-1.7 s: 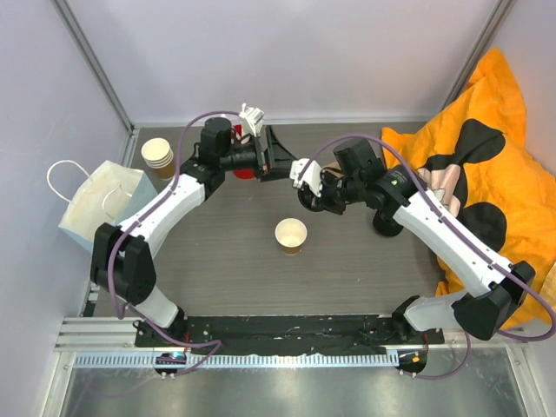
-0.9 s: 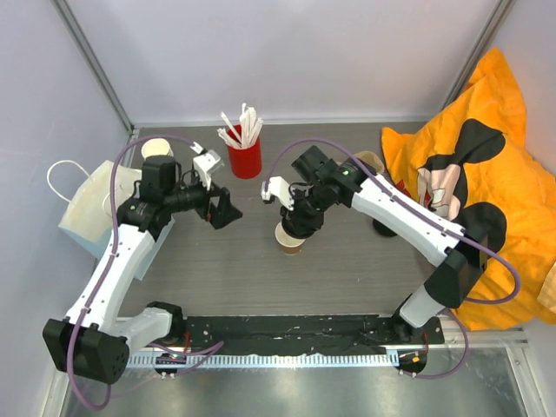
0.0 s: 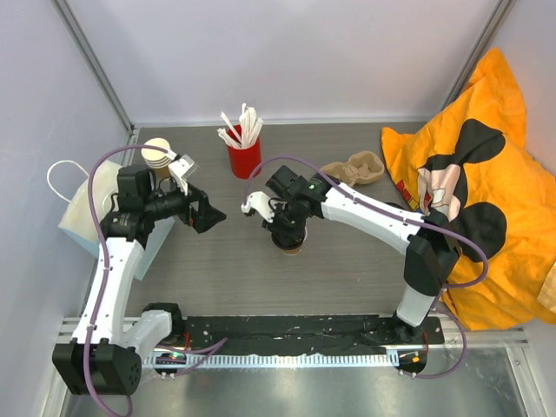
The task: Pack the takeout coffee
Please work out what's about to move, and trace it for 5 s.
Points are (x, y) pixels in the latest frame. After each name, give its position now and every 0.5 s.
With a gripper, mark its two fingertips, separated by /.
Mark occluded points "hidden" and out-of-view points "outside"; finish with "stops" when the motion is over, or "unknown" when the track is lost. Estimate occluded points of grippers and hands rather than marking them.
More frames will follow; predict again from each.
robot's left gripper: (206, 196)/(225, 214) (206, 196)/(223, 214) (206, 196)/(223, 214) (206, 196)/(223, 214) (206, 197)/(223, 215) (210, 197)/(226, 215) (251, 198)/(265, 212) (273, 219)/(289, 226) (278, 221)/(295, 227) (285, 222)/(294, 225) (289, 222)/(296, 225)
robot's right gripper: (285, 243)/(286, 241) (288, 240)/(288, 238) (288, 240)/(288, 239) (289, 243)/(289, 241) (287, 250)/(291, 232) (286, 234)/(290, 215) (316, 223)/(328, 208) (318, 225)/(330, 212) (318, 227)/(330, 215) (316, 229)/(326, 218) (315, 226)/(322, 222)

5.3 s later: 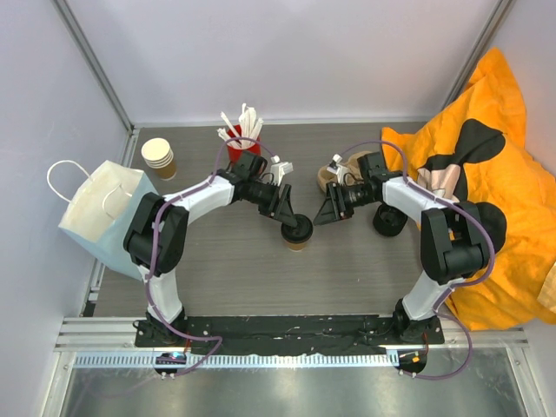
brown paper coffee cup: (297, 235) (297, 235) (297, 235) (297, 235) (297, 235) (297, 235) (297, 235) (296, 233) (295, 232) (295, 231) (295, 223)
black cup lid: (297, 228) (297, 228) (297, 228) (297, 228) (297, 228) (297, 228) (297, 228) (296, 227) (295, 226) (295, 225) (295, 216)
robot's left gripper: (289, 222)/(296, 225) (289, 222)/(297, 225) (289, 222)/(297, 225) (289, 222)/(297, 225) (289, 222)/(297, 225) (289, 222)/(297, 225) (289, 222)/(297, 225) (288, 222)/(296, 225) (287, 221)/(294, 224) (285, 218)/(293, 221) (283, 211)/(292, 213)

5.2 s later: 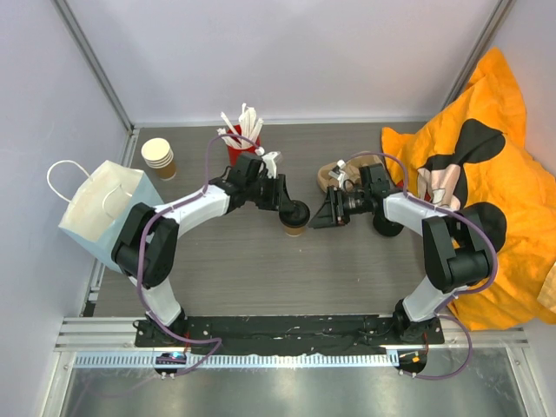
brown paper coffee cup: (295, 220) (294, 218) (293, 217) (292, 215) (290, 214) (291, 214) (290, 213) (287, 211) stops
black cup lid: (295, 213) (294, 211) (293, 210) (292, 209) (290, 207) (291, 207) (290, 206) (287, 205) stops
robot's left gripper: (282, 207)/(291, 208) (281, 205)/(290, 206) (281, 205)/(290, 206) (280, 204)/(289, 204) (279, 202)/(288, 203) (279, 202)/(287, 203) (278, 202)/(287, 203) (276, 201)/(285, 202) (275, 199)/(284, 200) (275, 199)/(284, 200) (268, 199)/(281, 200)
robot's right gripper: (310, 225)/(314, 226) (307, 223)/(310, 225) (306, 219)/(309, 221) (304, 218)/(307, 219) (304, 214)/(308, 216) (307, 205)/(311, 207) (304, 206)/(308, 208) (301, 205)/(306, 204) (301, 202)/(311, 201) (297, 197)/(307, 197) (293, 197)/(303, 197)

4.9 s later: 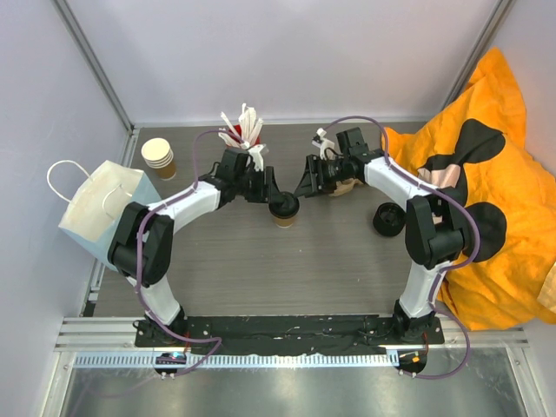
robot's left gripper: (270, 199)/(281, 199) (263, 202)/(282, 202) (260, 207)/(279, 203) (253, 202)/(271, 199) (243, 207)/(262, 204) (245, 211)/(264, 208) (251, 214)/(266, 211) (261, 212)/(266, 212) (258, 211)/(268, 211) (252, 204)/(268, 206) (256, 182)/(274, 185)
robot's right gripper: (295, 196)/(304, 196) (288, 201)/(299, 201) (287, 203)/(298, 203) (284, 206)/(296, 206) (282, 210)/(293, 209) (283, 210)/(291, 209) (283, 210)/(291, 209) (283, 210)/(291, 209) (283, 210)/(291, 209) (282, 209)/(291, 207) (284, 201)/(296, 198)

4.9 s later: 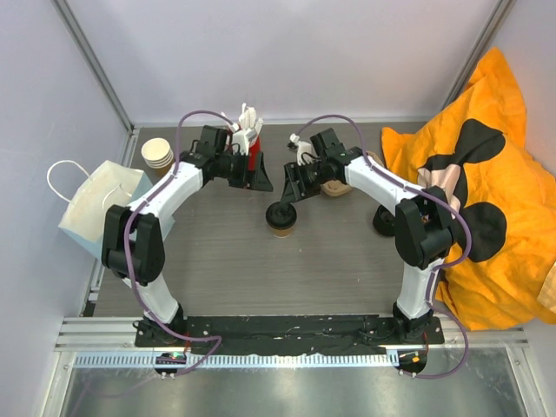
brown paper coffee cup: (281, 221) (281, 221) (281, 221) (281, 222) (282, 223) (282, 217) (279, 215) (276, 214) (276, 211) stops
black cup lid: (281, 215) (281, 215) (281, 215) (281, 216) (282, 217) (282, 212) (278, 209) (275, 207) stops
robot's left gripper: (256, 187)/(273, 189) (244, 150)/(266, 162) (189, 155)/(221, 171) (164, 172)/(198, 182) (159, 175)/(193, 183) stops
robot's right gripper: (282, 203)/(293, 201) (298, 186)/(307, 174) (308, 221)/(303, 202) (294, 233)/(287, 219) (291, 225)/(286, 215) (290, 222)/(289, 220) (277, 217)/(277, 215) (273, 215)/(274, 213) (271, 213)/(275, 206) (273, 214)/(276, 204) (278, 216)/(279, 206)

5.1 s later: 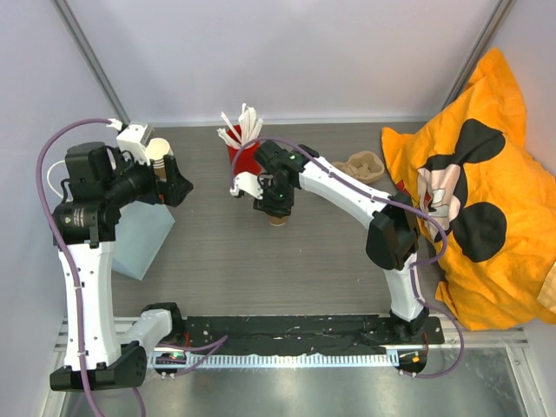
brown paper coffee cup: (277, 209) (278, 211) (280, 209) (281, 205) (287, 189) (293, 184) (294, 180) (301, 173) (319, 159) (329, 151) (339, 149)
black cup lid: (277, 203) (278, 206) (280, 205) (282, 201) (289, 186) (296, 181) (299, 178) (306, 170) (323, 157) (334, 149) (343, 147)
light blue paper bag: (118, 220) (118, 220) (118, 220) (118, 220) (118, 220) (119, 220) (133, 228) (152, 234) (180, 236) (227, 231) (243, 235)
brown pulp cup carrier: hidden hidden hidden hidden hidden hidden hidden hidden (189, 247) hidden (252, 248)
robot's left gripper: (160, 177)/(191, 184) (160, 178)/(191, 184) (160, 178)/(191, 184) (134, 160)/(172, 170) (107, 169)/(148, 183) (109, 178)/(127, 184) (121, 192)/(121, 192) (151, 191)/(151, 191) (210, 195)/(210, 195) (237, 184)/(238, 184) (260, 192)/(268, 209)
robot's right gripper: (279, 217)/(279, 207) (281, 218)/(280, 211) (281, 216)/(281, 214) (278, 206)/(278, 205) (287, 192)/(288, 191) (295, 189)/(296, 187) (296, 186)/(297, 185) (301, 177)/(301, 176) (316, 166)/(317, 164) (331, 155)/(332, 154) (338, 153)/(339, 152)

